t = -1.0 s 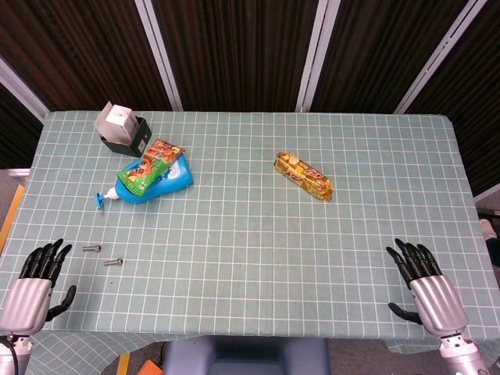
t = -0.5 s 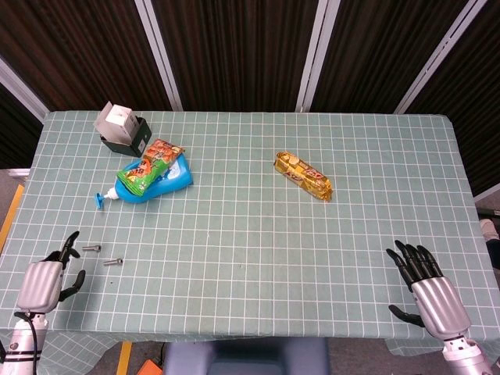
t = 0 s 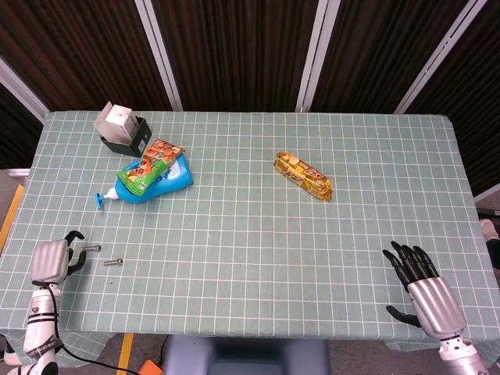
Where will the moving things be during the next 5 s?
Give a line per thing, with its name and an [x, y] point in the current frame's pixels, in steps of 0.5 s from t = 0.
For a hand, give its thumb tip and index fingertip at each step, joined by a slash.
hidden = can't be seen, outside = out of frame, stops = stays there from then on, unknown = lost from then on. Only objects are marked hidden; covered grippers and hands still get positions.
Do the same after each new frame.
left robot hand: [84, 252]/[83, 237] [81, 252]/[79, 241] [84, 252]/[82, 242] [87, 253]/[86, 244] [87, 252]/[85, 247] [87, 249]/[87, 244] [93, 249]/[92, 241] [95, 249]/[94, 230] [97, 262]/[97, 245] [102, 274]/[102, 259] [107, 268]/[107, 257]

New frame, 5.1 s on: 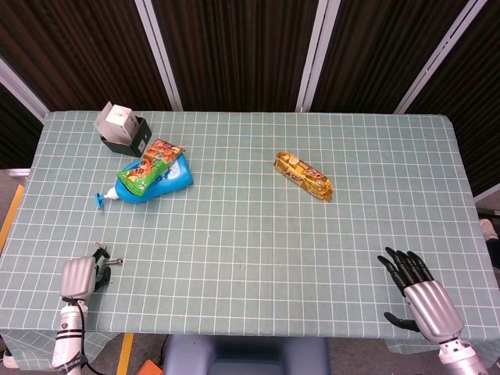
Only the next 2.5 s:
left robot hand: [108, 267]/[108, 257] [107, 266]/[107, 259] [108, 264]/[108, 259] [110, 263]/[111, 257] [114, 263]/[116, 255] [113, 267]/[114, 249]

